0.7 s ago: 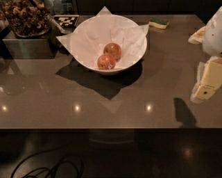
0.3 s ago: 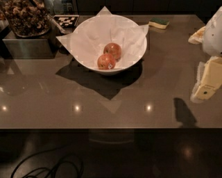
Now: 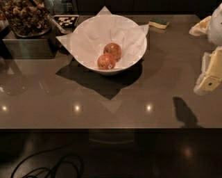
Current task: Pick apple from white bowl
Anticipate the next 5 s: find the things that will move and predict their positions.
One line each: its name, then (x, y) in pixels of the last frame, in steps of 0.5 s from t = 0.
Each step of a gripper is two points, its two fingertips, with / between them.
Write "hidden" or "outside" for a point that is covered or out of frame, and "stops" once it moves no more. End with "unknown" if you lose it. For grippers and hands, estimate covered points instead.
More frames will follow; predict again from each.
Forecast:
robot gripper: (190, 33)/(198, 92) (172, 17)/(189, 70) (156, 10)/(175, 59) (142, 7)/(160, 53) (127, 3)/(144, 48) (117, 3)/(134, 45) (107, 3)/(124, 41) (100, 3)/(117, 39) (100, 1)/(118, 40) (101, 10)/(116, 40) (101, 14)/(116, 43)

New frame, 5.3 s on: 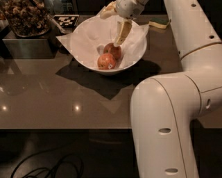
red apple: (112, 51) (112, 51) (112, 51) (112, 51) (112, 51) (112, 51) (112, 51) (112, 51) (112, 50) (114, 49) (114, 45)
robot gripper: (101, 17)/(116, 45) (100, 21)/(115, 48) (99, 24)/(115, 50) (98, 29)/(115, 54) (100, 34)/(117, 58) (102, 38)/(118, 60) (103, 42)/(117, 60) (104, 44)/(116, 59) (105, 43)/(115, 57) (107, 41)/(115, 55) (107, 35)/(115, 51)

